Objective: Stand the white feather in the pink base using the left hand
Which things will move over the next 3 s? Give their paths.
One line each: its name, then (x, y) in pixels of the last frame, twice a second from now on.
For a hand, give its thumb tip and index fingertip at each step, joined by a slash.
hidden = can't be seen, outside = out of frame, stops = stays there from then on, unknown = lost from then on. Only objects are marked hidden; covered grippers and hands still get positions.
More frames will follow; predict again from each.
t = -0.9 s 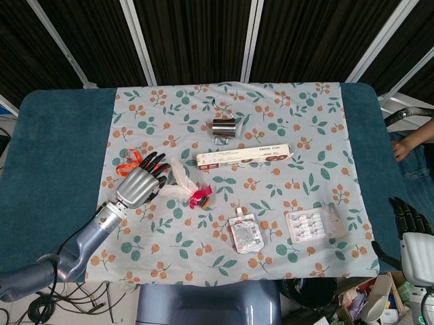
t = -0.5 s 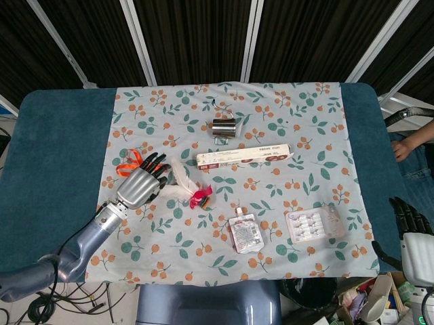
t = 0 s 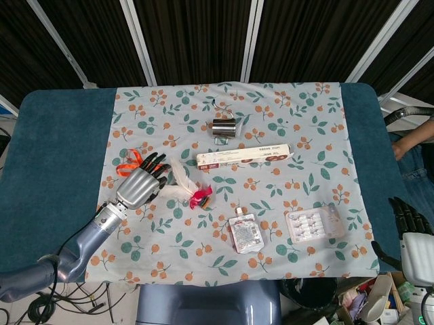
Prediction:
white feather shuttlecock with pink base: (186, 188) (190, 187) (197, 186) (206, 192) (213, 199) stops
left robot hand: (164, 178)/(169, 166) (170, 177)/(175, 164) (189, 176)/(194, 162) (214, 192)/(220, 177) (224, 199)/(229, 186) (218, 200)/(243, 183) (159, 186)/(181, 150)

